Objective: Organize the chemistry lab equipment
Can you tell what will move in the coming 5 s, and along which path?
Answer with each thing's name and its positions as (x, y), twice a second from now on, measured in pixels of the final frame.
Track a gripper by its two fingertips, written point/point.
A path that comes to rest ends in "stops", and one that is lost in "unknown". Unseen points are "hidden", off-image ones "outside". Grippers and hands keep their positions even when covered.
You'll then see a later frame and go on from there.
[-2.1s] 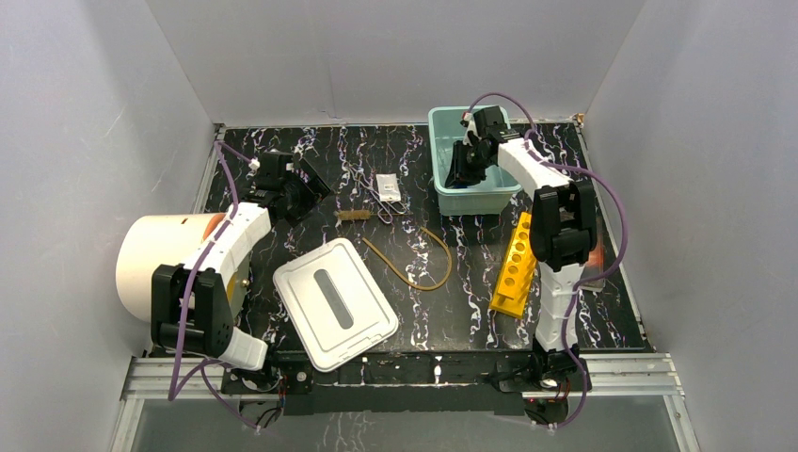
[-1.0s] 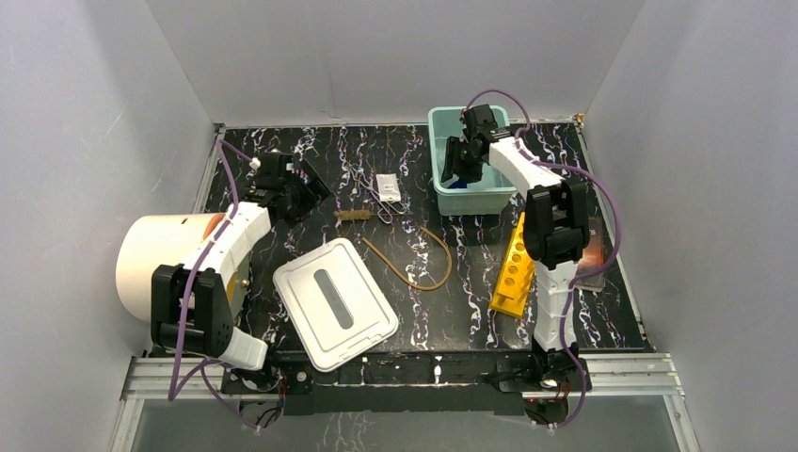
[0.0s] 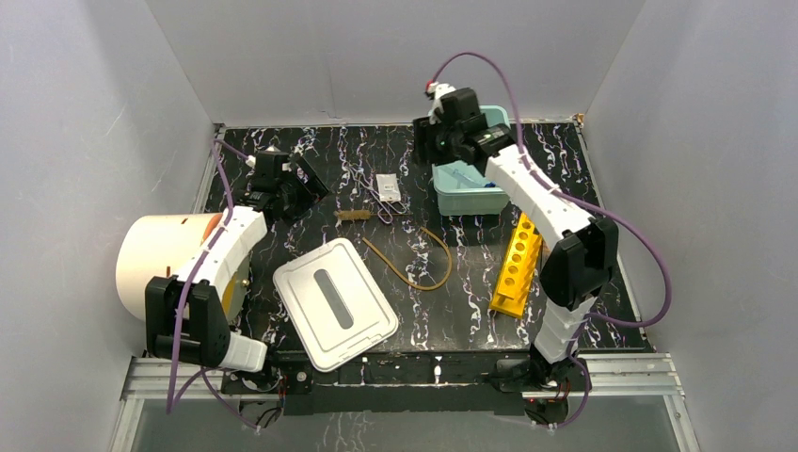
small white packet: (388, 187) (388, 187) hidden (388, 187) (388, 188) (388, 190) (390, 194) (395, 215) (392, 226) (387, 230) (387, 232)
robot's left gripper: (310, 210)/(332, 191) (306, 219)/(328, 199) (304, 223)/(326, 203) (306, 224)/(328, 204) (306, 223)/(329, 203) (307, 223)/(329, 203) (312, 217)/(334, 197) (337, 220)/(354, 199) (370, 222)/(379, 211) (364, 222)/(375, 210) (362, 228)/(373, 218)
robot's right gripper: (412, 158)/(433, 154) (378, 210)/(394, 202) (370, 185)/(386, 179) (377, 188)/(398, 182) (377, 188)/(398, 182) (383, 187)/(392, 185) (385, 193)/(393, 191) (387, 214)/(395, 211) (377, 217)/(386, 214) (377, 218)/(387, 214) (387, 227)/(407, 221)

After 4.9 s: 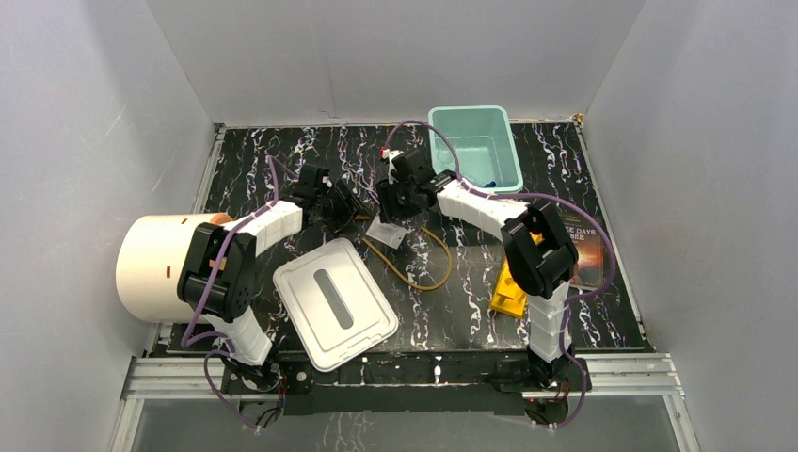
small white packet: (387, 232) (387, 232) (389, 235) (389, 238) (388, 241) (388, 242) (388, 242) (388, 242) (387, 248) (387, 247) (430, 174)
robot's left gripper: (361, 228)/(373, 215) (364, 227)/(372, 219) (371, 230)/(376, 226) (371, 231)/(376, 228) (366, 228)/(376, 221) (352, 206)/(372, 194) (366, 228)/(376, 223) (374, 230)/(378, 228) (374, 236)/(375, 236) (366, 235)/(373, 232) (343, 192)/(359, 185)
robot's right gripper: (381, 219)/(397, 214) (388, 229)/(408, 223) (388, 233)/(403, 229) (390, 236)/(391, 236) (393, 235)/(393, 235) (399, 205)/(399, 205) (395, 242)/(414, 240) (391, 251)/(412, 252) (383, 246)/(396, 248) (390, 244)/(390, 244) (418, 174)/(418, 174)

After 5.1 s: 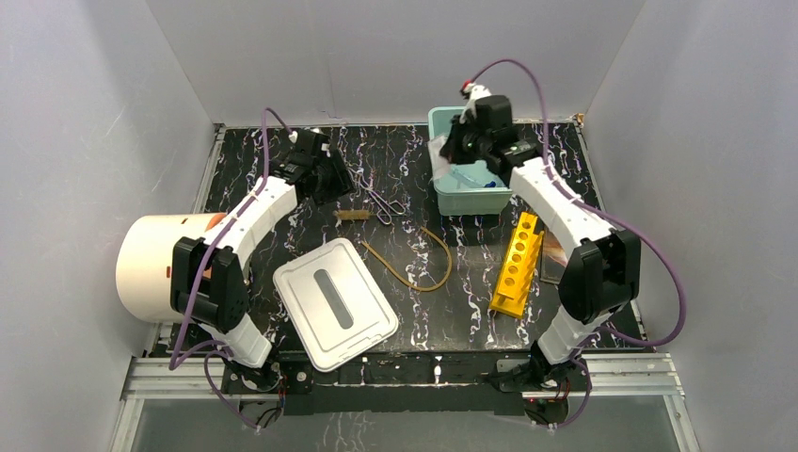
small white packet: (440, 156) (478, 148) (481, 162) (480, 169) stops
robot's left gripper: (341, 197)/(356, 190) (344, 205)/(359, 197) (348, 204)/(363, 197) (334, 206)/(356, 195) (323, 215)/(344, 201) (307, 223)/(328, 207) (309, 227)/(329, 212) (309, 226)/(330, 211) (308, 224)/(329, 209) (314, 219)/(335, 202) (330, 206)/(348, 188)
robot's right gripper: (441, 151)/(441, 151) (477, 151)/(477, 151) (474, 160)/(484, 159) (471, 146)/(489, 146) (418, 153)/(435, 146) (365, 186)/(382, 176) (365, 193)/(382, 185) (367, 197)/(381, 190) (372, 197)/(376, 194) (377, 202)/(382, 199) (384, 199)/(389, 196)

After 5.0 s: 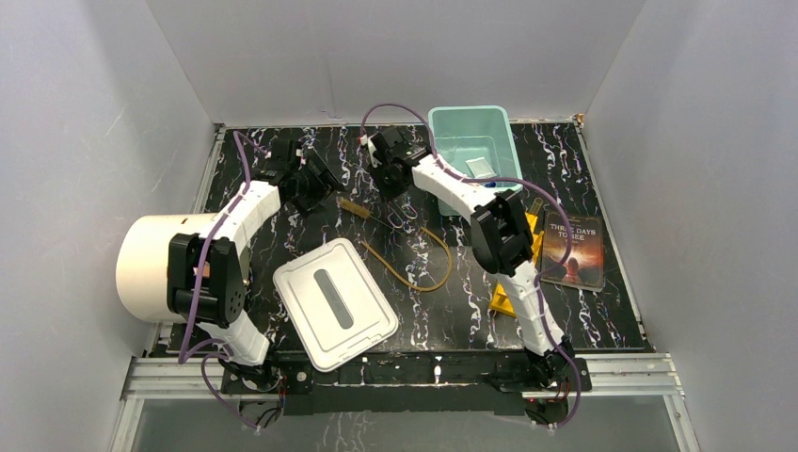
metal crucible tongs: (393, 202) (392, 215) (385, 222) (384, 222) (382, 217) (386, 213) (396, 202) (444, 154) (480, 128) (475, 156) (475, 165)
robot's left gripper: (327, 208)/(346, 190) (351, 202)/(365, 180) (365, 193)/(368, 189) (370, 189)/(370, 189) (375, 172)/(375, 172) (375, 166)/(375, 166) (371, 169)/(378, 159) (364, 167)/(377, 154) (360, 182)/(375, 169) stops
robot's right gripper: (384, 199)/(389, 196) (384, 215)/(389, 212) (376, 219)/(381, 217) (372, 216)/(383, 212) (371, 199)/(385, 194) (372, 201)/(376, 200) (384, 191)/(384, 191) (446, 147)/(446, 147) (478, 135)/(478, 135) (475, 160)/(475, 160) (473, 169)/(473, 170)

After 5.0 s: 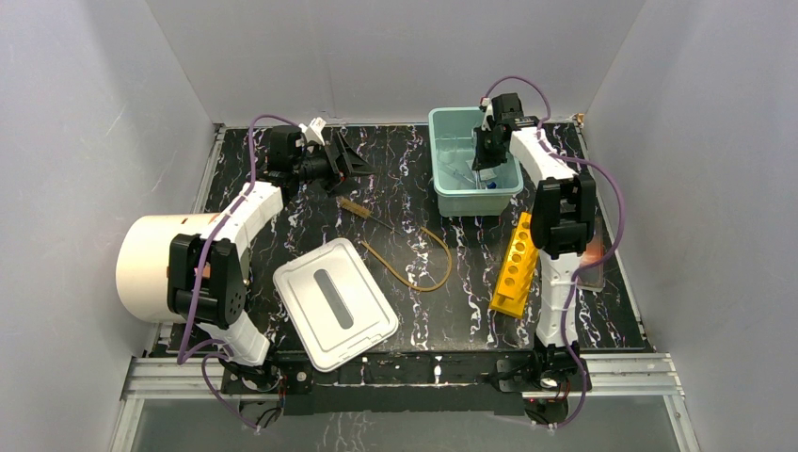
brown test tube brush: (368, 215) (368, 215) (368, 215) (368, 215) (368, 215) (368, 215) (368, 213) (369, 210) (367, 201) (395, 167) (456, 135)
robot's left gripper: (361, 184)/(376, 171) (357, 188)/(373, 175) (346, 190)/(366, 177) (338, 192)/(359, 177) (323, 218)/(346, 200) (316, 227)/(336, 205) (317, 230)/(336, 208) (316, 230)/(336, 208) (317, 219)/(337, 197) (335, 171)/(349, 152) (353, 160)/(363, 146)
robot's right gripper: (475, 167)/(475, 167) (472, 172)/(479, 172) (475, 141)/(488, 142) (425, 148)/(446, 142) (370, 187)/(389, 175) (369, 221)/(384, 211) (369, 219)/(382, 211) (376, 216)/(377, 215) (374, 212)/(374, 212) (393, 180)/(393, 180) (464, 146)/(464, 146)

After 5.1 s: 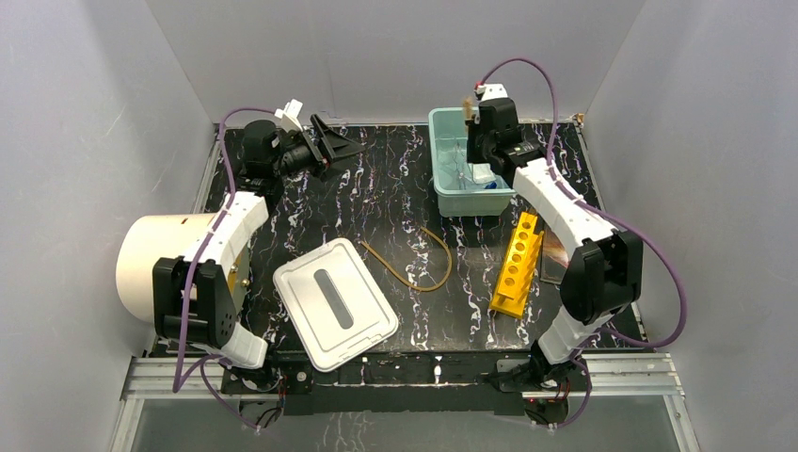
brown test tube brush: (470, 129) (471, 162) (474, 164) (471, 166) stops
amber rubber tube: (414, 262) (414, 262) (414, 262) (414, 262) (414, 262) (414, 262) (414, 262) (413, 261) (409, 247) (413, 189) (454, 116)
robot's left gripper: (355, 162)/(364, 149) (364, 174)/(374, 160) (361, 176)/(373, 162) (357, 182)/(371, 168) (343, 184)/(362, 167) (330, 201)/(350, 182) (331, 206)/(352, 187) (332, 210)/(352, 190) (332, 211)/(353, 192) (327, 210)/(348, 190) (321, 205)/(342, 186)
robot's right gripper: (472, 148)/(472, 148) (472, 180)/(472, 180) (478, 174)/(478, 174) (475, 162)/(490, 162) (432, 168)/(454, 162) (426, 267)/(448, 256) (441, 268)/(464, 264) (445, 270)/(456, 269) (448, 267)/(448, 267) (428, 206)/(428, 206) (452, 116)/(452, 116)

